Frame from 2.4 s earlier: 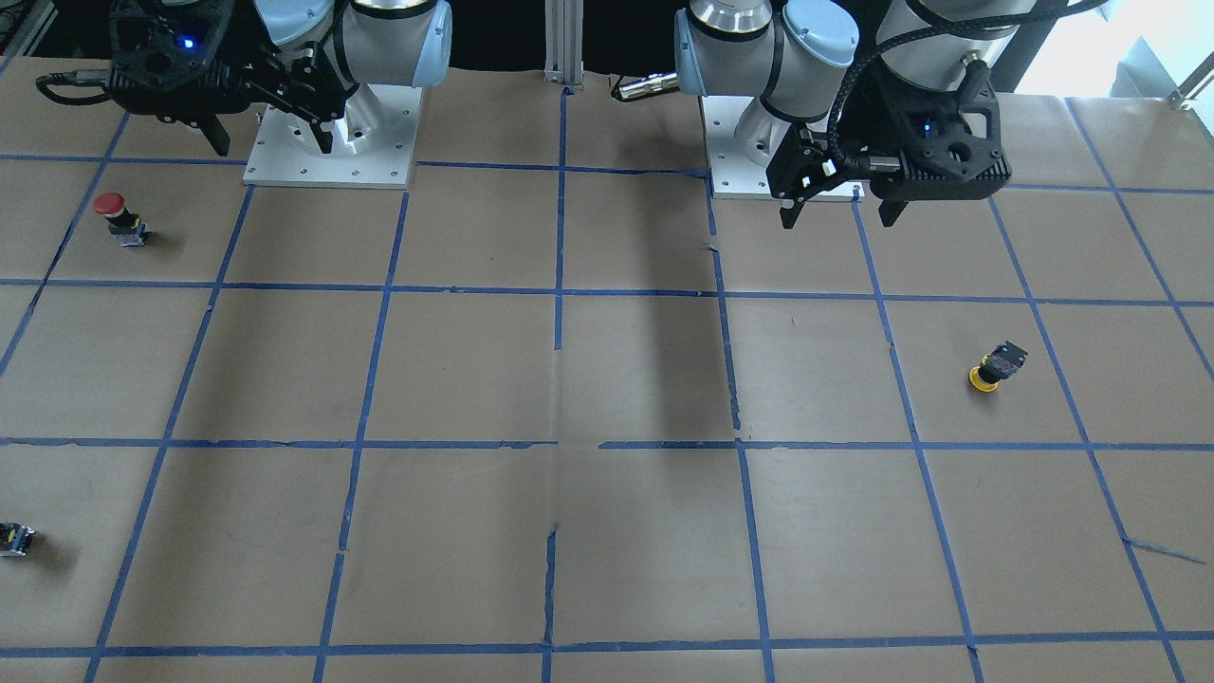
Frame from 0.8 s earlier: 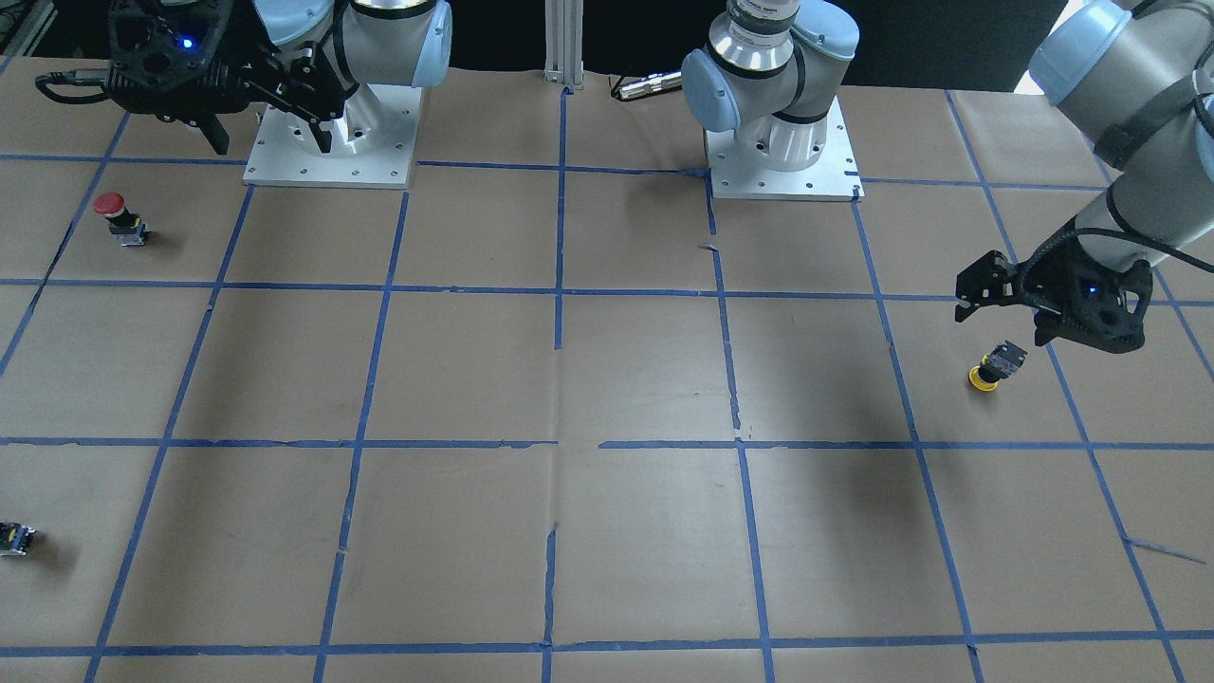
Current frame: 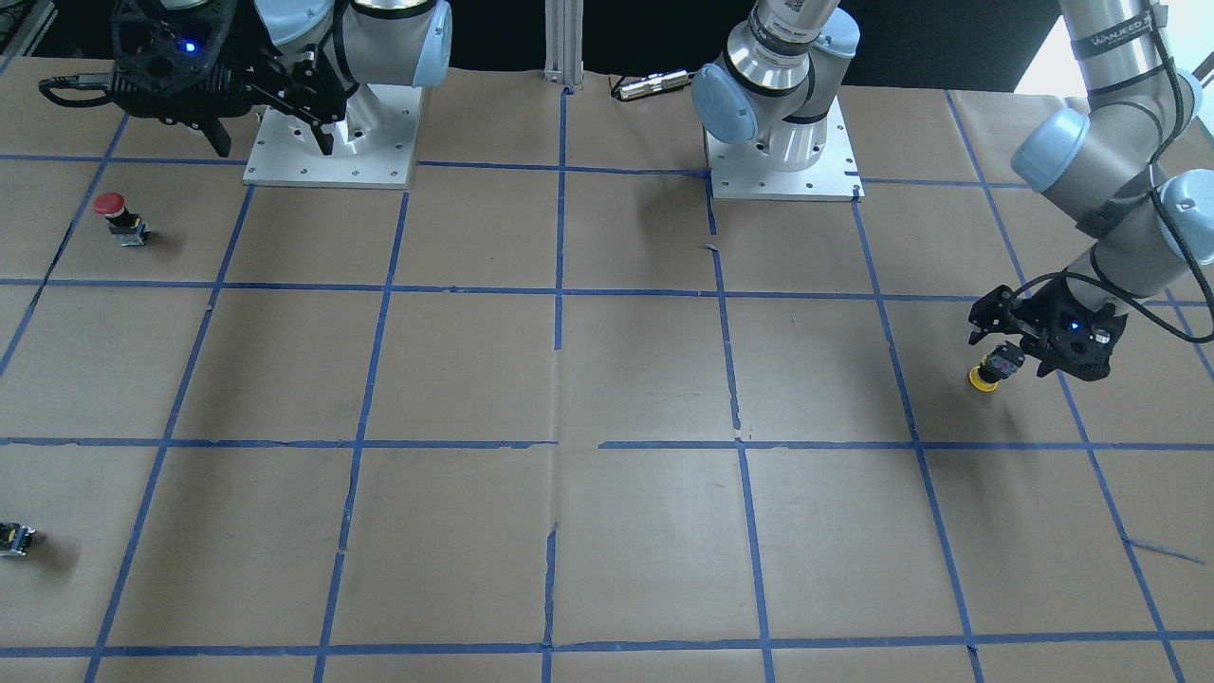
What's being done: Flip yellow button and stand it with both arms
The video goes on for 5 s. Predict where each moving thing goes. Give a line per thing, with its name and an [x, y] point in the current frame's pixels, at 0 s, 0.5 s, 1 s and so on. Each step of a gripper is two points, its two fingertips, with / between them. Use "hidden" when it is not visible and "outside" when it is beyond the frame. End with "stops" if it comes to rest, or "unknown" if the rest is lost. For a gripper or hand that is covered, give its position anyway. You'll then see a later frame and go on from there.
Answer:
yellow push button: [996, 366] [996, 366] [996, 366] [998, 366] [946, 339] [825, 310] [709, 230] [595, 117] [569, 89] [551, 68] [544, 61]
robot's left gripper: [1035, 370]/[973, 341] [1032, 380]/[974, 353] [1026, 384]/[980, 359] [1015, 377]/[989, 363] [958, 347]/[935, 331] [821, 321]/[803, 300] [677, 236]/[664, 210] [601, 136]/[598, 102] [550, 82]/[548, 45] stops
robot's right gripper: [326, 149]/[233, 150] [329, 153]/[238, 153] [332, 157]/[241, 157] [331, 159]/[242, 158] [328, 163]/[239, 162] [357, 172]/[276, 167] [395, 170]/[338, 171] [420, 143]/[392, 144] [443, 114]/[432, 110] [484, 103]/[469, 91] [497, 98]/[482, 78]

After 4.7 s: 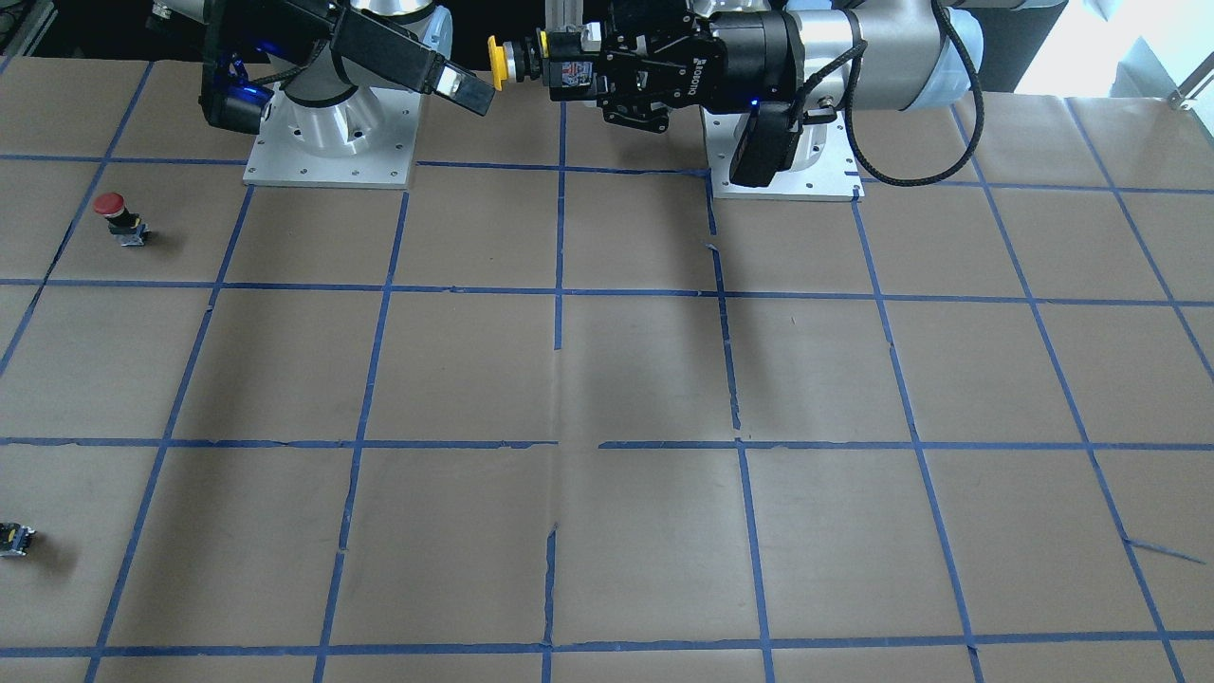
yellow push button: [544, 61] [543, 61] [543, 60] [542, 59] [537, 58] [489, 85] [440, 113] [335, 161] [193, 229] [96, 297] [64, 326]
robot's left gripper: [546, 85]/[545, 51] [546, 85]/[545, 51] [546, 83]/[545, 48] [546, 81]/[545, 46] [547, 82]/[545, 45] [563, 103]/[560, 24] [608, 163]/[581, 101] [746, 252]/[687, 228] [893, 290]/[805, 287] [924, 301]/[827, 293] [919, 299]/[825, 290]
robot's right gripper: [490, 102]/[474, 87] [501, 93]/[487, 72] [506, 77]/[493, 56] [512, 74]/[502, 59] [512, 73]/[505, 61] [503, 77]/[497, 65] [417, 123]/[412, 112] [298, 175]/[278, 172] [178, 240]/[147, 246] [91, 298]/[58, 316] [49, 321]/[21, 347]

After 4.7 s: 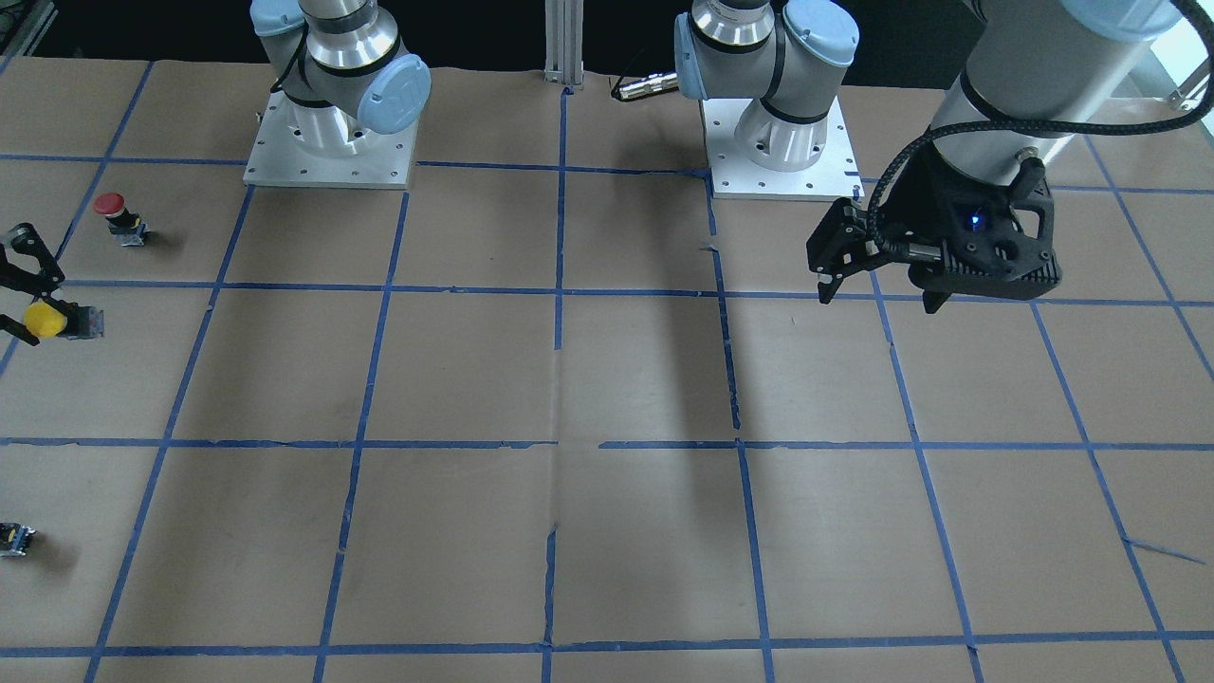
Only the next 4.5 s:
yellow push button: [63, 321] [64, 329] [65, 338] [67, 346] [71, 350] stops
robot's left gripper: [923, 304]/[827, 296] [918, 296]/[825, 288] [916, 296]/[824, 288] [917, 297]/[825, 290] [932, 294]/[839, 293] [933, 293]/[840, 292] [932, 292]/[839, 291] [931, 290]/[837, 288] [936, 281]/[841, 282] [924, 280]/[830, 282]
robot's right gripper: [75, 310]/[43, 332] [42, 328]/[17, 354] [69, 338]/[51, 364] [73, 326]/[56, 351] [83, 325]/[60, 357] [85, 301]/[37, 357] [61, 268]/outside [109, 224]/[25, 251] [242, 202]/[157, 204] [342, 168]/[254, 155]

